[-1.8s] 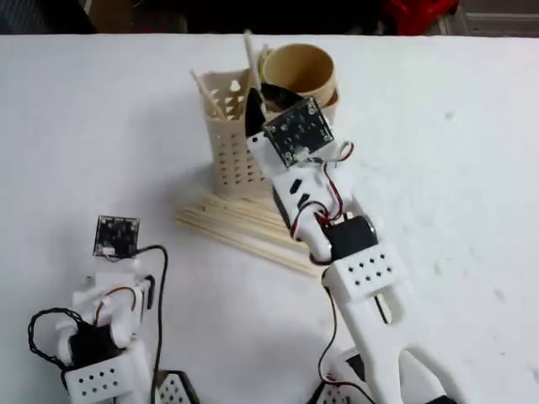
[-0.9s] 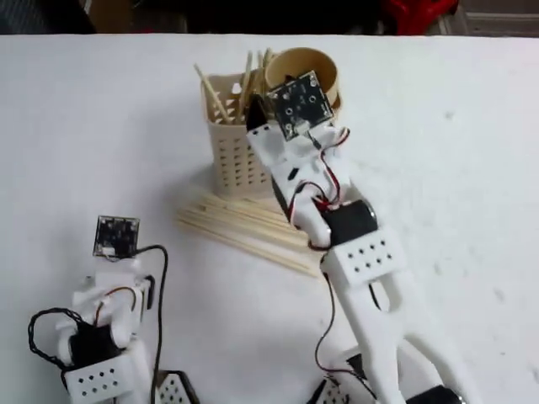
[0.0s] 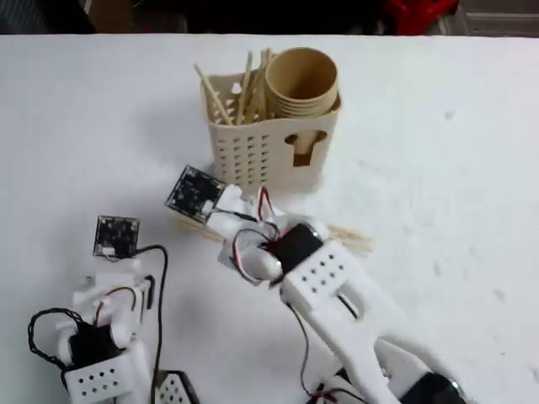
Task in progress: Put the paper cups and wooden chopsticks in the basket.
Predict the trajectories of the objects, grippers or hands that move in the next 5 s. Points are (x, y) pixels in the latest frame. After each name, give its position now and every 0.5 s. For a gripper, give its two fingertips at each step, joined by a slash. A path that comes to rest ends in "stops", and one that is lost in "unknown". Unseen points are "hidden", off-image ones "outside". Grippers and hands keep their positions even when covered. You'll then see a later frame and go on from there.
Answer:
wooden chopstick: (245, 247) (245, 247) (245, 248) (242, 252) (239, 230) (227, 150) (215, 69) (210, 73) (229, 117) stops
right gripper: (225, 237)/(239, 218) (232, 246)/(242, 231) (234, 248)/(240, 237) (232, 251)/(235, 245) (232, 228)/(236, 223) (212, 132)/(218, 127) (191, 36)/(199, 32) (193, 38)/(215, 26) (238, 142)/(260, 127) (246, 206)/(264, 190) (251, 257)/(264, 240)

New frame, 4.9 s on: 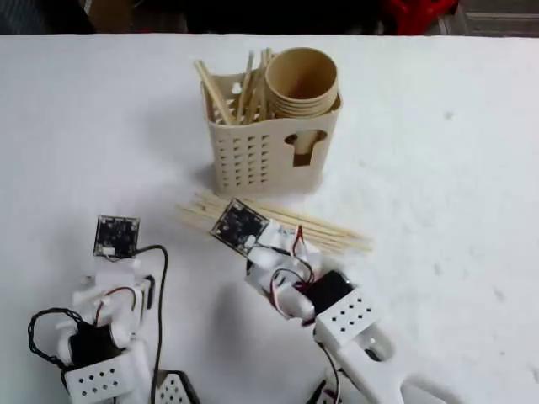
wooden chopstick: (251, 231) (251, 231) (251, 231) (251, 231) hidden hidden hidden hidden (251, 235) (245, 223) (220, 162)
right gripper: (251, 258)/(264, 241) (250, 255)/(262, 239) (243, 254)/(253, 239) (237, 254)/(245, 239) (237, 252)/(244, 239) (237, 251)/(244, 238) (239, 247)/(246, 235) (242, 242)/(250, 230) (242, 237)/(249, 227) (236, 224)/(241, 218) (217, 168)/(223, 162)

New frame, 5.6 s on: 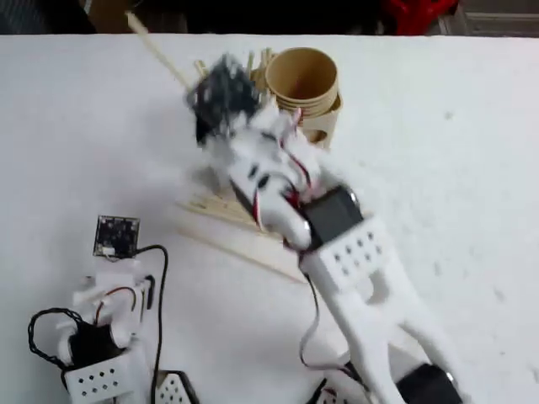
wooden chopstick: (190, 88) (201, 76) (221, 73) (225, 116) stops
wooden chopstick: (242, 255) (242, 255) (242, 255) (242, 255) (242, 255) hidden (236, 250) (224, 225) (211, 151) (223, 75) (225, 108)
right gripper: (195, 100)/(201, 95) (201, 82)/(209, 78) (218, 77)/(227, 72) (235, 86)/(251, 72) (224, 242)/(233, 225) (225, 252)/(232, 237) (225, 251)/(230, 242) (219, 226)/(223, 220) (204, 151)/(211, 145) (204, 57)/(215, 48) (206, 77)/(231, 54)

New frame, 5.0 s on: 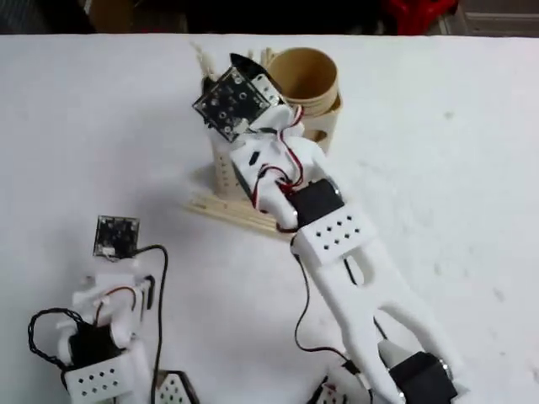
wooden chopstick: (225, 108) (229, 125) stops
wooden chopstick: (251, 226) (251, 226) (251, 226) (251, 226) (251, 226) (252, 227) (253, 228) (254, 235) (250, 253) (252, 258) (256, 259)
bundle of wooden chopsticks: (278, 225) (278, 225) (278, 225) (278, 225) (278, 225) (278, 225) (278, 225) (278, 228) (276, 231) stops
right gripper: (206, 77)/(231, 54) (228, 139)/(250, 123) (279, 226)/(291, 209) (272, 237)/(285, 220) (266, 249)/(278, 231) (267, 243)/(279, 226) (270, 231)/(282, 216) (267, 241)/(278, 227) (265, 255)/(275, 242) (276, 248)/(287, 236) (290, 235)/(303, 225)

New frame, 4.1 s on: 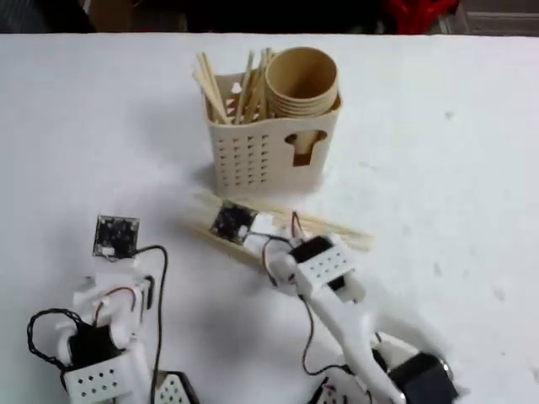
wooden chopstick: (249, 257) (253, 258) (257, 259) (260, 260) (260, 260) (260, 260) (260, 264) (247, 276) (215, 290) stops
bundle of wooden chopsticks: (275, 232) (274, 234) (273, 235) (272, 237) (271, 237) (269, 240) (266, 246) (266, 253) (267, 256) stops
right gripper: (264, 258)/(275, 245) (279, 245)/(290, 234) (293, 232)/(306, 222) (307, 219)/(322, 211) (287, 216)/(301, 208) (284, 224)/(297, 214) (277, 244)/(289, 233) (280, 253)/(291, 241) (299, 237)/(309, 225) (294, 233)/(304, 221) (303, 240)/(312, 227)

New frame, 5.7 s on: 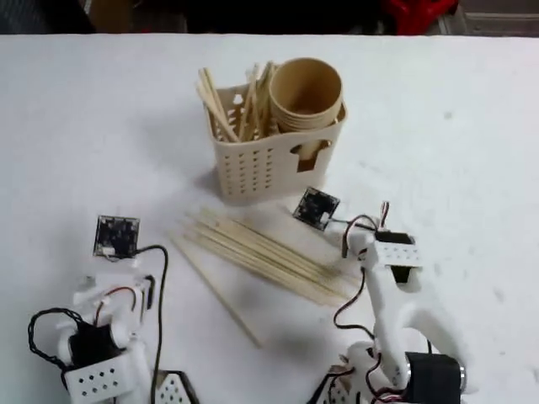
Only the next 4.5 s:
wooden chopstick: (337, 238) (331, 237) hidden hidden (324, 234) (291, 167) (238, 92) (229, 93) (230, 113) (232, 132)
right gripper: (342, 248)/(349, 234) (331, 243)/(339, 229) (305, 234)/(313, 220) (303, 221)/(307, 215) (318, 234)/(323, 228) (273, 149)/(282, 144) (206, 48)/(215, 44) (206, 74)/(218, 67) (222, 132)/(237, 121) (238, 190)/(256, 174)

